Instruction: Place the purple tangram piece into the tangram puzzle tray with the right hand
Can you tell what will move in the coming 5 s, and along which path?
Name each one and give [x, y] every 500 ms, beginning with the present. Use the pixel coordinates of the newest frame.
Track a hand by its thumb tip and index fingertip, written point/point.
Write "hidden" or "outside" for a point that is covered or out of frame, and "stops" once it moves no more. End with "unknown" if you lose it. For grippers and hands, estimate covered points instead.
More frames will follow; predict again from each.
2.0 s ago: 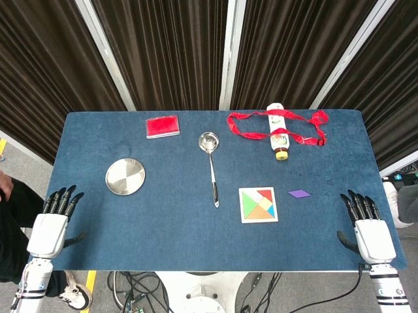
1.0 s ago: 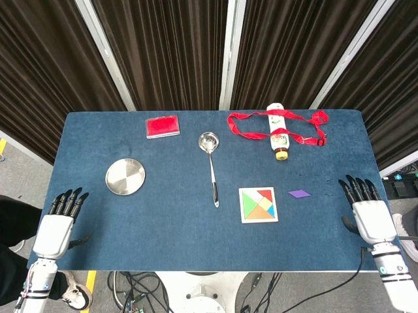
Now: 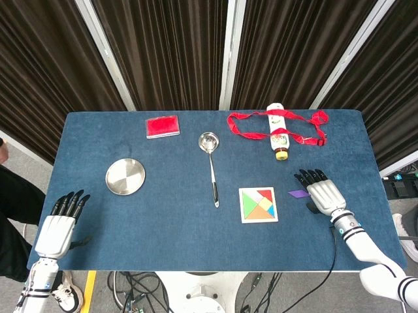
purple parallelogram tangram piece: [299, 194] [299, 194] [299, 195] [300, 197] [300, 199] [299, 195] [289, 188] [269, 189] [259, 194] [255, 192] [252, 193]
left robot hand: [90, 237]/[89, 195] [89, 238]/[89, 195] [90, 238]/[90, 195] [91, 239]/[90, 196] [91, 239]/[90, 196] [90, 238]/[88, 196] [88, 240]/[86, 198] [87, 240]/[83, 198] [85, 239]/[80, 198] stops
right robot hand: [307, 203]/[295, 175] [304, 203]/[295, 185] [304, 203]/[297, 188] [304, 202]/[299, 192] [305, 203]/[300, 193] [304, 199]/[299, 189] [296, 196]/[289, 183] [276, 196]/[270, 183] [266, 200]/[261, 188] [263, 199]/[257, 187] [259, 199]/[254, 188]

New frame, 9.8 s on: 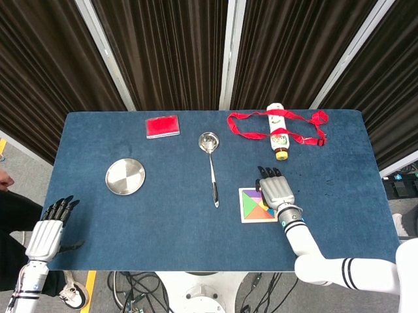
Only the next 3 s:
right robot hand: [263, 198]/[257, 191] [263, 197]/[256, 190] [259, 198]/[253, 191] [259, 196]/[251, 186] [259, 197]/[253, 191] [260, 193]/[253, 185] [293, 217]/[289, 182]

